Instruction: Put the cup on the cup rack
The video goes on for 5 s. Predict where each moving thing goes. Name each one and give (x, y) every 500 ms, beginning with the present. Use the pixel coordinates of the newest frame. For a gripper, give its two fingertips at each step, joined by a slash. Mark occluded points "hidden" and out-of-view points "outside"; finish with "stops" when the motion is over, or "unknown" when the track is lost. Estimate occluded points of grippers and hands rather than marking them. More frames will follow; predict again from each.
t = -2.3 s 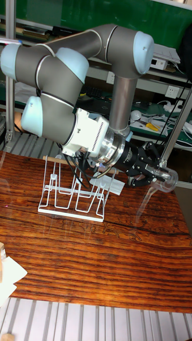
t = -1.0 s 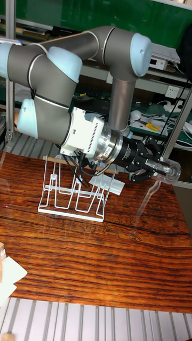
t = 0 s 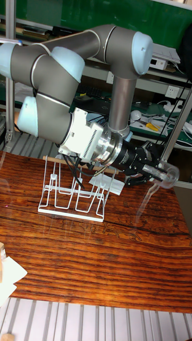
clear plastic cup with handle: (156, 170) (146, 181) (135, 194) (122, 206) (109, 215) (99, 223) (96, 223) (94, 223) (94, 224) (93, 225) (93, 227)
black two-finger gripper: (162, 181)/(167, 173) (154, 191)/(158, 184) (143, 204)/(148, 199) (133, 216)/(138, 212) (121, 225)/(125, 222) (111, 232)/(114, 229) (109, 234)/(112, 230) (108, 235)/(110, 231) (107, 235)/(110, 232) (107, 236)/(110, 232) (107, 237)/(109, 233)

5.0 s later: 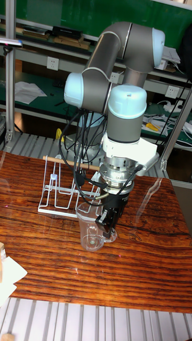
clear plastic cup with handle: (93, 227) (92, 226) (90, 225) (90, 226) (90, 228) (90, 230) (90, 233) stops
black two-finger gripper: (107, 237)/(109, 233) (105, 237)/(108, 233) (104, 237)/(106, 233) (104, 238)/(106, 234) (105, 240)/(107, 235) (105, 242)/(107, 238) (106, 245)/(107, 240) (107, 247)/(108, 239) (108, 249)/(110, 236) (108, 249)/(111, 233) (107, 243)/(110, 228)

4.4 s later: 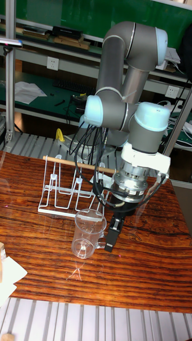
black two-finger gripper: (108, 250)/(112, 234) (107, 245)/(111, 229) (107, 241)/(110, 226) (107, 239)/(111, 224) (108, 238)/(112, 222) (111, 240)/(114, 225) (112, 242)/(115, 226) (112, 245)/(115, 229) (113, 247)/(116, 231) (113, 251)/(116, 235) (113, 254)/(115, 238)

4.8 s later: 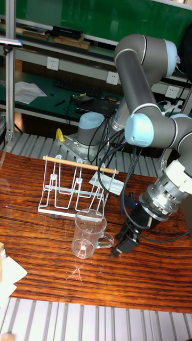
black two-finger gripper: (114, 254)/(116, 237) (112, 255)/(115, 238) (111, 256)/(114, 239) (110, 257)/(113, 240) (108, 255)/(111, 239) (107, 254)/(110, 237) (107, 252)/(109, 236) (106, 250)/(109, 234) (105, 248)/(108, 232) (105, 245)/(107, 230) (105, 244)/(108, 230)

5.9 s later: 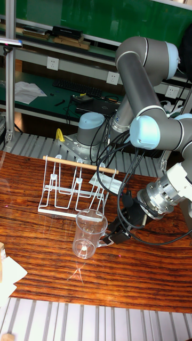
clear plastic cup with handle: (90, 233) (91, 233) (91, 231) (92, 229) (100, 226) (109, 224) (118, 221) (128, 220) (133, 216) (135, 211) (136, 206)
black two-finger gripper: (105, 242)/(108, 229) (106, 240)/(108, 229) (106, 239)/(108, 231) (107, 239)/(108, 234) (115, 235)/(116, 231) (123, 231)/(125, 228) (131, 228)/(133, 224) (141, 226)/(143, 223) (146, 222)/(149, 218) (148, 216)/(151, 213) (148, 211)/(152, 208)

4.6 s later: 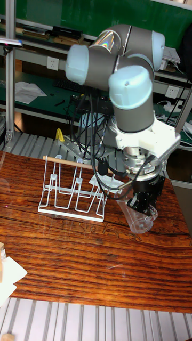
clear plastic cup with handle: (135, 210) (136, 205) (137, 199) (138, 195) (135, 196) (126, 204) (117, 212) (108, 221) (101, 231) (97, 232) (93, 230)
black two-finger gripper: (148, 215)/(152, 212) (148, 210)/(152, 207) (148, 204)/(152, 200) (147, 199)/(152, 195) (144, 200)/(149, 195) (137, 209)/(141, 205) (129, 218)/(133, 214) (121, 228)/(125, 224) (114, 239)/(117, 236) (110, 241)/(113, 237) (105, 240)/(108, 236)

